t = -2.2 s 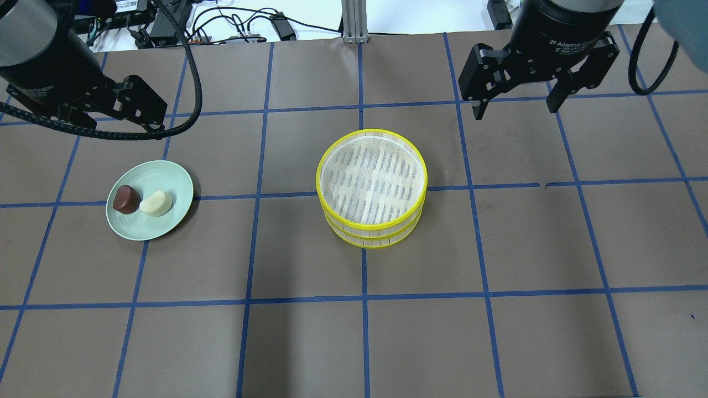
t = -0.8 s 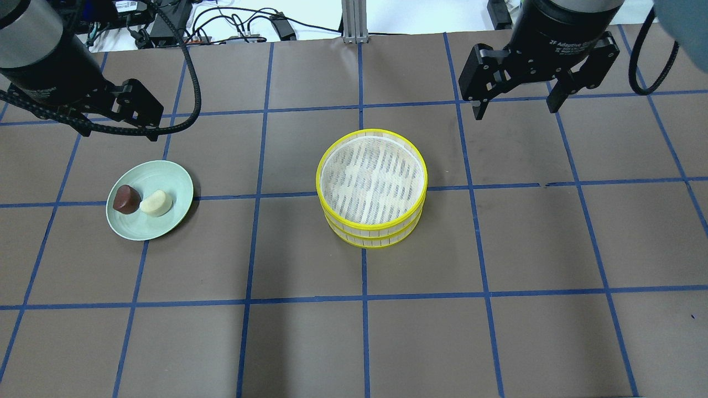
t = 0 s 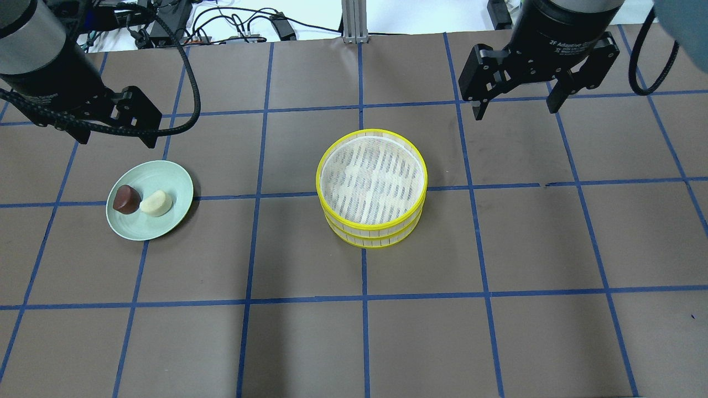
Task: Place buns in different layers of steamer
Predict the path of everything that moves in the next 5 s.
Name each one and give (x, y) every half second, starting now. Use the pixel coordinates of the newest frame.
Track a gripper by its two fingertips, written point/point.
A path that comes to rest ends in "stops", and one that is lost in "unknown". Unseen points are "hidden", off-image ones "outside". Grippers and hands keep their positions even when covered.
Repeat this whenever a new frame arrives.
white bun: (156, 203) (156, 203) (156, 203) (156, 203) (156, 203) (156, 203) (156, 203) (153, 204) (151, 205) (141, 188) (190, 176)
yellow-rimmed steamer layer: (372, 184) (372, 184) (372, 184) (372, 184) (372, 184) (372, 184) (372, 184) (372, 184) (371, 188) (381, 169) (422, 161)
robot's left gripper: (87, 137)/(150, 141) (82, 146)/(145, 149) (69, 152)/(126, 156) (91, 165)/(137, 173) (110, 174)/(148, 184) (120, 183)/(152, 194) (130, 189)/(156, 204) (137, 197)/(160, 212) (144, 203)/(161, 214) (142, 191)/(147, 194) (163, 155)/(166, 157)
robot's right gripper: (479, 113)/(547, 108) (479, 113)/(547, 108) (484, 110)/(553, 104) (472, 103)/(537, 98) (432, 118)/(486, 116) (408, 157)/(455, 154) (407, 177)/(448, 175) (408, 185)/(442, 184) (423, 186)/(428, 186) (435, 168)/(439, 168) (496, 145)/(501, 145)

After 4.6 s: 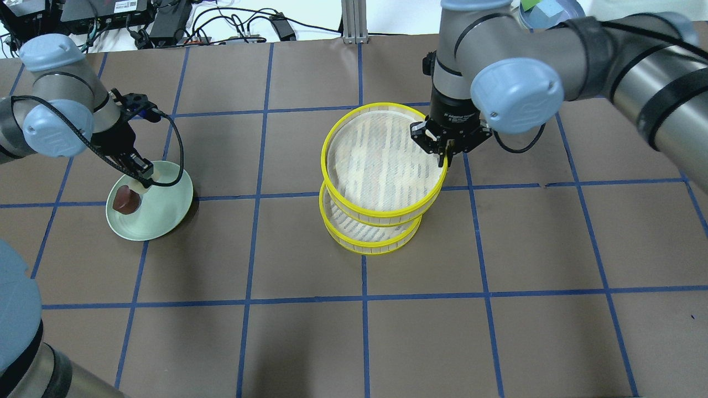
white bun: (138, 184) (206, 174) (274, 164) (331, 171) (352, 176) (349, 174) (348, 175) (352, 178) (354, 177) hidden hidden
yellow-rimmed steamer layer: (384, 164) (433, 160) (482, 156) (495, 158) (496, 158) (495, 158) (494, 157) (486, 149) (425, 143) (374, 170) (373, 177)
robot's left gripper: (140, 183)/(145, 186) (180, 150)/(183, 151) (272, 155)/(276, 156) (332, 171)/(336, 171) (353, 181)/(358, 182) (336, 166)/(370, 174) (305, 151)/(345, 163) (250, 136)/(291, 145) (156, 128)/(200, 137) (101, 152)/(145, 156) (96, 174)/(138, 175)
robot's right gripper: (443, 161)/(448, 161) (518, 142)/(523, 142) (564, 143)/(570, 143) (566, 150)/(572, 150) (566, 150)/(572, 149) (566, 150)/(572, 149) (565, 149)/(571, 149) (556, 142)/(562, 142) (479, 138)/(484, 137) (428, 163)/(432, 163) (427, 176)/(431, 175)

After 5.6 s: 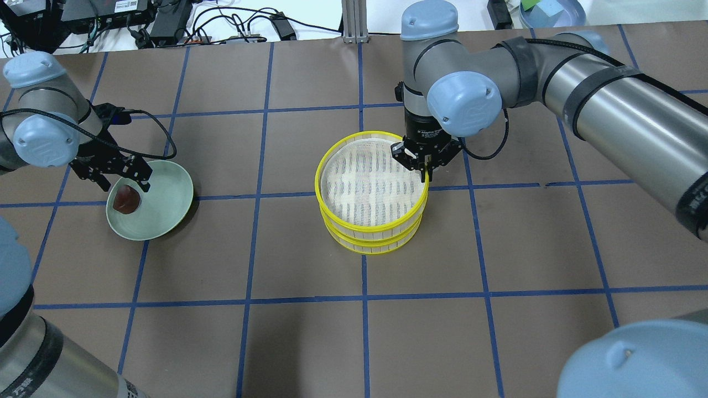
brown bun: (126, 199) (126, 199) (128, 200) (128, 196) (128, 183) (122, 157) (121, 150) (146, 142) (202, 130) (284, 132) (357, 144)
robot's left gripper: (103, 190)/(141, 191) (110, 198)/(145, 199) (116, 204)/(141, 204) (122, 204)/(133, 204) (123, 187)/(130, 187) (119, 158)/(124, 158) (114, 150)/(119, 150) (134, 142)/(139, 141) (194, 127)/(199, 126) (285, 128)/(290, 127) (357, 140)/(363, 140)
robot's right gripper: (425, 178)/(429, 177) (424, 179)/(428, 179) (424, 182)/(428, 182) (424, 183)/(428, 182) (424, 183)/(428, 183) (424, 183)/(428, 183) (423, 183)/(429, 183) (412, 159)/(450, 155) (450, 114)/(513, 112) (471, 101)/(542, 99) (480, 99)/(549, 94)

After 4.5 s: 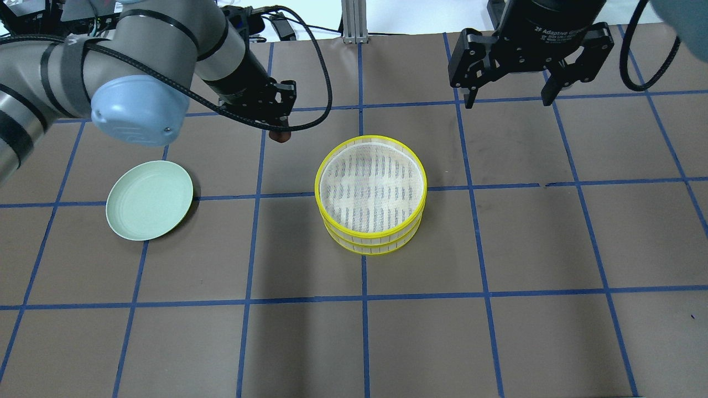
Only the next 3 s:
brown bun: (280, 132) (353, 143) (375, 186) (379, 211) stops
robot's left gripper: (280, 127)/(286, 126) (355, 140)/(361, 139) (354, 147)/(386, 142) (334, 141)/(380, 135) (246, 120)/(294, 118) (126, 114)/(181, 113) (105, 118)/(163, 117)

